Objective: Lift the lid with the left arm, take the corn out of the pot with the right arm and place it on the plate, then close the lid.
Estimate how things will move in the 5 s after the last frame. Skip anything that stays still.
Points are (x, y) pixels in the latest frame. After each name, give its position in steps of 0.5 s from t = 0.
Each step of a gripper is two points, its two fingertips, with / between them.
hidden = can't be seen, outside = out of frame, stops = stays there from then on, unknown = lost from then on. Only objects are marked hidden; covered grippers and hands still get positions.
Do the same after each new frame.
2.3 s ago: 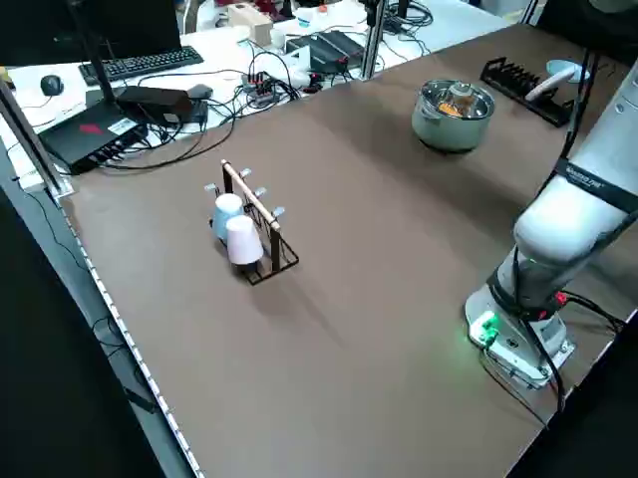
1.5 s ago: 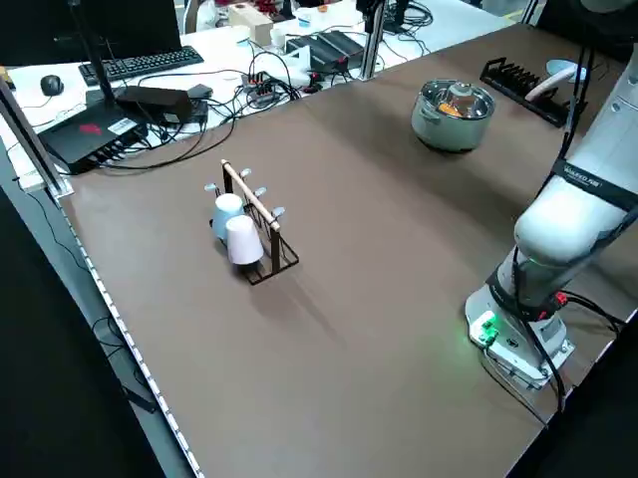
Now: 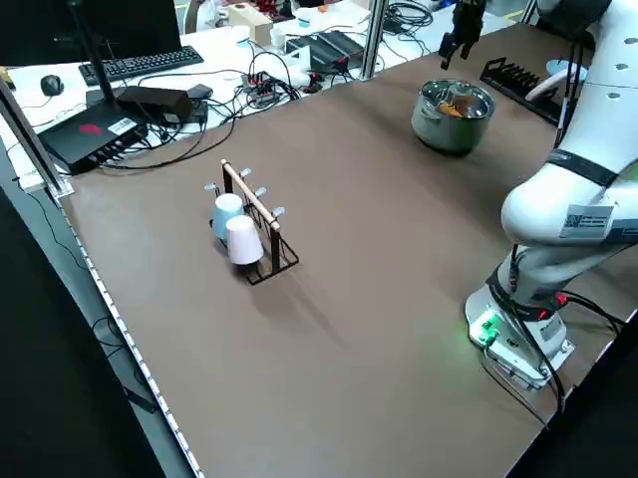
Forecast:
glass pot lid: (458, 99) (458, 99) (458, 99) (458, 98) (458, 98) (459, 98) (460, 97) (461, 90) (462, 83) (423, 84) (385, 85)
left gripper: (444, 69)/(464, 58) (447, 76)/(466, 67) (451, 83)/(468, 77) (453, 86)/(468, 82) (455, 88)/(466, 84) (456, 89)/(465, 86) (458, 88)/(466, 85) (458, 80)/(466, 77) (459, 73)/(467, 70) (418, 73)/(428, 70) (377, 73)/(389, 70)

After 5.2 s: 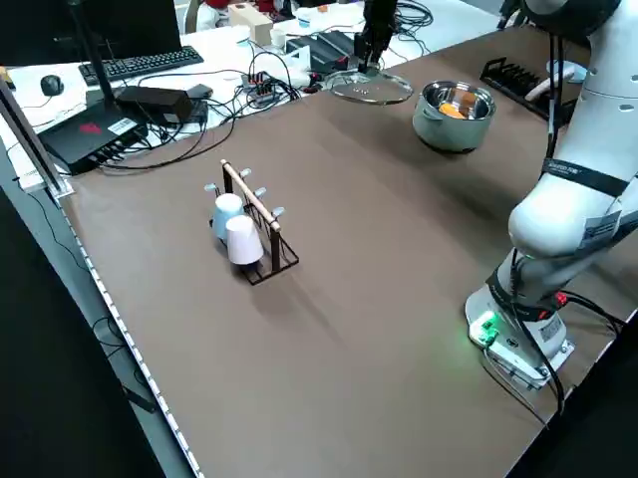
glass pot lid: (370, 86) (356, 92) (354, 96) (352, 99) (350, 101) (349, 105) (350, 112) (351, 115) stops
orange-yellow corn cob: (453, 112) (453, 112) (453, 112) (453, 111) (453, 111) (454, 108) (460, 93) (476, 56) (498, 24) (518, 24) (538, 24)
left gripper: (361, 73)/(374, 70) (347, 78)/(362, 76) (345, 82)/(360, 80) (344, 85)/(358, 82) (342, 88)/(356, 85) (340, 91)/(355, 88) (341, 99)/(356, 95) (342, 102)/(356, 98) stops
right gripper: (498, 29)/(516, 26) (458, 75)/(476, 72) (451, 99)/(469, 99) (448, 114)/(465, 115) (449, 114)/(462, 112) (451, 111)/(461, 107) (457, 99)/(466, 91) (472, 63)/(481, 53) (493, 31)/(503, 22) (513, 29)/(523, 21) (534, 27)/(543, 20)

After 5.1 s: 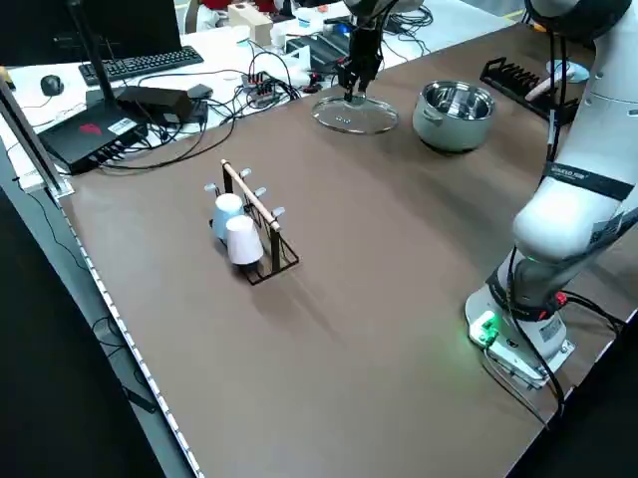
glass pot lid: (356, 115) (356, 115) (356, 115) (356, 115) (356, 116) (361, 108) (395, 95) (432, 81) (452, 77) (456, 82) (460, 88)
orange-yellow corn cob: (543, 24) (555, 46) (558, 54) (560, 61) (562, 68) stops
left gripper: (347, 102)/(361, 98) (347, 102)/(361, 98) (347, 102)/(361, 98) (348, 102)/(362, 98) (348, 103)/(362, 99) (354, 96)/(367, 92) (389, 84)/(401, 80) (426, 71)/(437, 67) (446, 68)/(456, 64) (451, 73)/(460, 70) (457, 79)/(465, 75)
right gripper: (539, 27)/(548, 20) (552, 51)/(561, 43) (555, 59)/(564, 51) (556, 65)/(567, 58) (557, 72)/(569, 65) (557, 60)/(572, 54) outside outside outside outside outside

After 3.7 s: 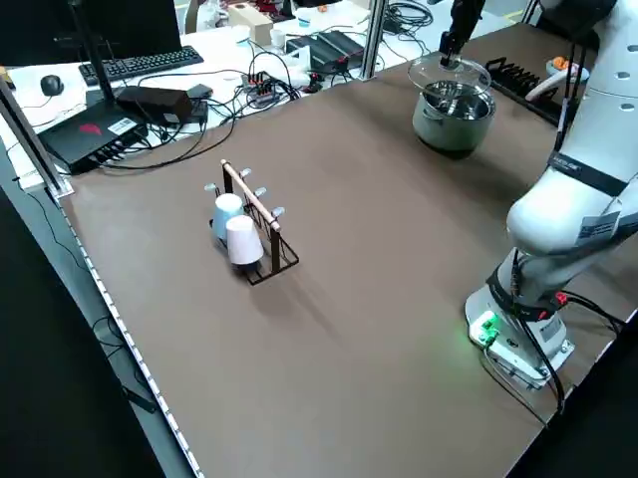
glass pot lid: (450, 75) (454, 80) (458, 85) (461, 90) (460, 94) stops
left gripper: (444, 65)/(454, 61) (449, 70)/(458, 67) (454, 76)/(462, 72) (458, 81)/(466, 78) (457, 85)/(466, 82) (456, 87)/(466, 82) (454, 87)/(467, 82) (447, 78)/(462, 73) (427, 52)/(445, 46) (408, 29)/(428, 24) (394, 13)/(413, 14)

